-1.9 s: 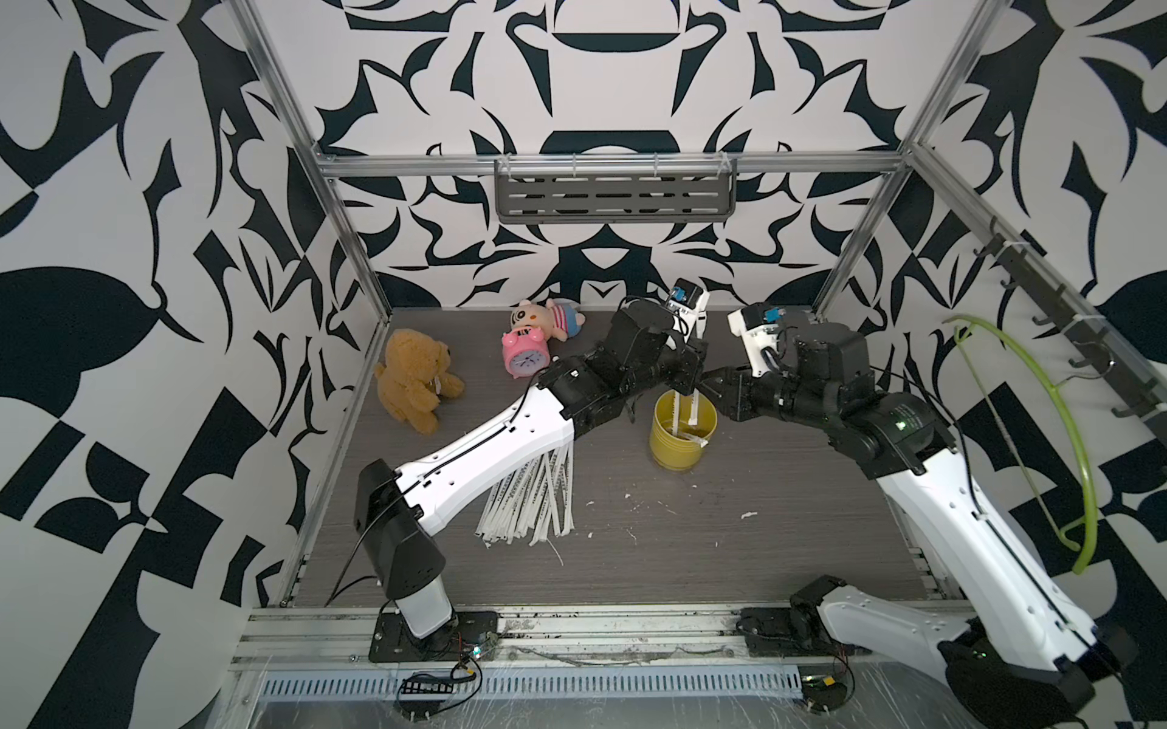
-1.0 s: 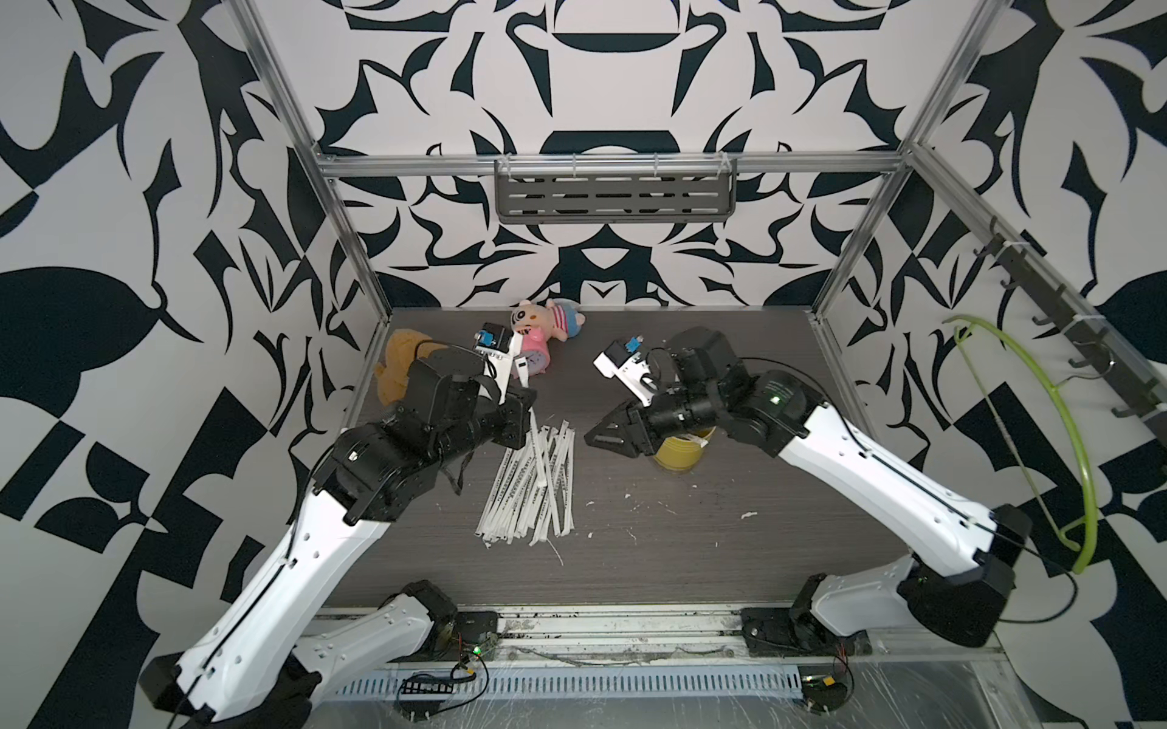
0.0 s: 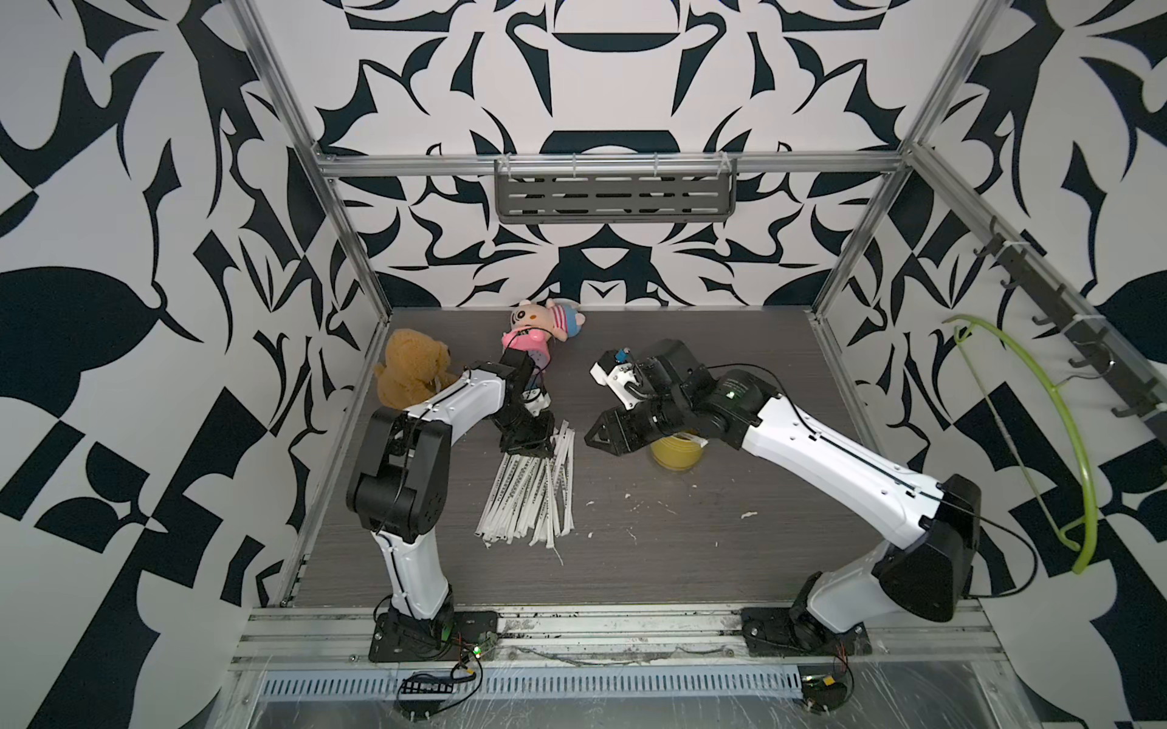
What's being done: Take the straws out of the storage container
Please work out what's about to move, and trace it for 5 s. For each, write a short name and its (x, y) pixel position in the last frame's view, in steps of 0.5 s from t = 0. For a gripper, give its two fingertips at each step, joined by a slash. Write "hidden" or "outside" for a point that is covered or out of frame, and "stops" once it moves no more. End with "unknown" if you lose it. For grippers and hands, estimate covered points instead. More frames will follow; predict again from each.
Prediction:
white wrapped straw: hidden hidden hidden (677, 403) (677, 403) (676, 403) (675, 401) (684, 390) (667, 383) (581, 452) (556, 487)
robot's left gripper: (550, 455)/(551, 455) (548, 449)/(557, 448) (564, 402)/(574, 403) (594, 405)/(608, 411) (632, 399)/(646, 412) (647, 391)/(661, 405) (648, 392)/(661, 406) (637, 386)/(651, 402) (616, 391)/(632, 407) (562, 437)/(582, 451) (534, 457)/(557, 471)
robot's right gripper: (587, 442)/(599, 437) (596, 441)/(609, 435) (663, 398)/(684, 393) (674, 390)/(693, 388) (678, 388)/(692, 387) (670, 384)/(679, 383) (673, 380)/(676, 380) (693, 352)/(693, 352) (675, 343)/(675, 343) (579, 417)/(579, 417) (545, 441)/(545, 441)

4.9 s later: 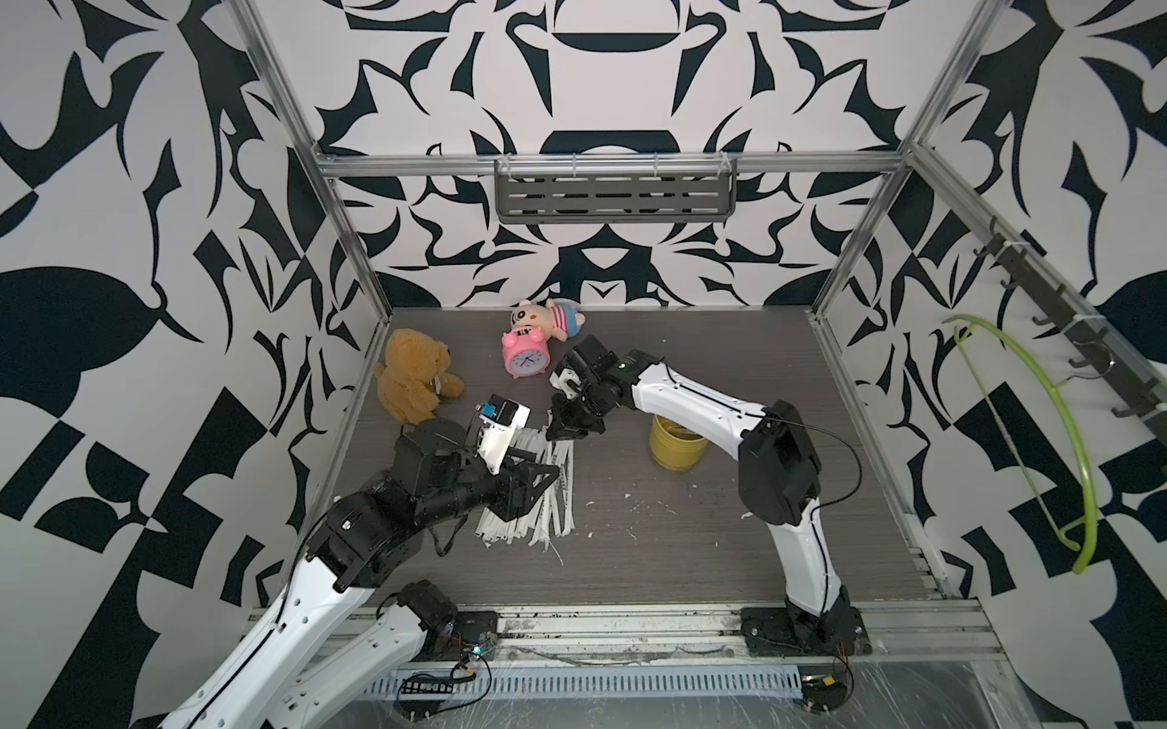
white wrapped straw: (698, 432) (698, 432) (698, 432) (698, 432) (698, 432) (698, 432) (698, 432) (698, 432) (700, 431) (704, 428) (704, 399)
robot's left gripper: (536, 457)/(558, 471) (531, 456)/(554, 470) (529, 456)/(553, 470) (536, 450)/(557, 462) (572, 418)/(592, 435) (626, 404)/(642, 425) (681, 409)/(689, 432) (704, 417)/(708, 437) (712, 427)/(713, 443) (717, 428)/(717, 433) (726, 381)/(727, 386)
robot's right gripper: (550, 439)/(550, 439) (540, 443)/(547, 444) (543, 435)/(555, 437) (553, 404)/(567, 405) (632, 387)/(647, 383) (698, 414)/(720, 410) (725, 449)/(759, 444) (732, 456)/(765, 454) (735, 447)/(768, 444) (736, 447)/(768, 445) (732, 436)/(761, 431)

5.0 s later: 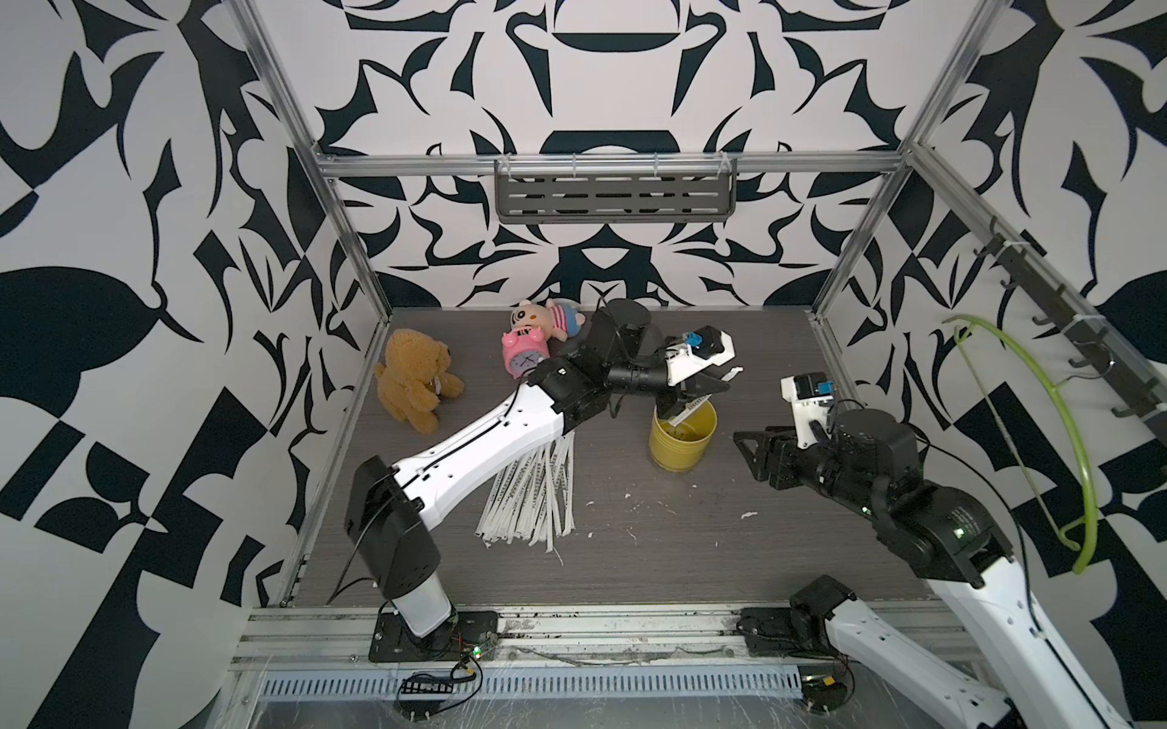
white wrapped straw: (704, 399) (664, 439) (603, 463) (555, 476) (549, 477) (538, 474) (541, 470) (543, 479) stops
robot's left gripper: (726, 381)/(727, 386) (662, 398)/(664, 403) (591, 419)/(591, 419) (558, 433)/(558, 433) (553, 425)/(553, 425) (538, 420)/(543, 419) (533, 415)/(548, 414) (529, 415)/(545, 417) (462, 394)/(491, 401) (437, 409)/(463, 407) (438, 413)/(464, 411)
robot's right gripper: (732, 436)/(761, 431) (673, 431)/(691, 417) (604, 457)/(623, 439) (608, 444)/(629, 428) (612, 443)/(633, 428) (620, 445)/(643, 430) (621, 441)/(645, 425) (621, 429)/(647, 413) (741, 364)/(785, 369) (725, 405)/(766, 403) (720, 423)/(758, 415)

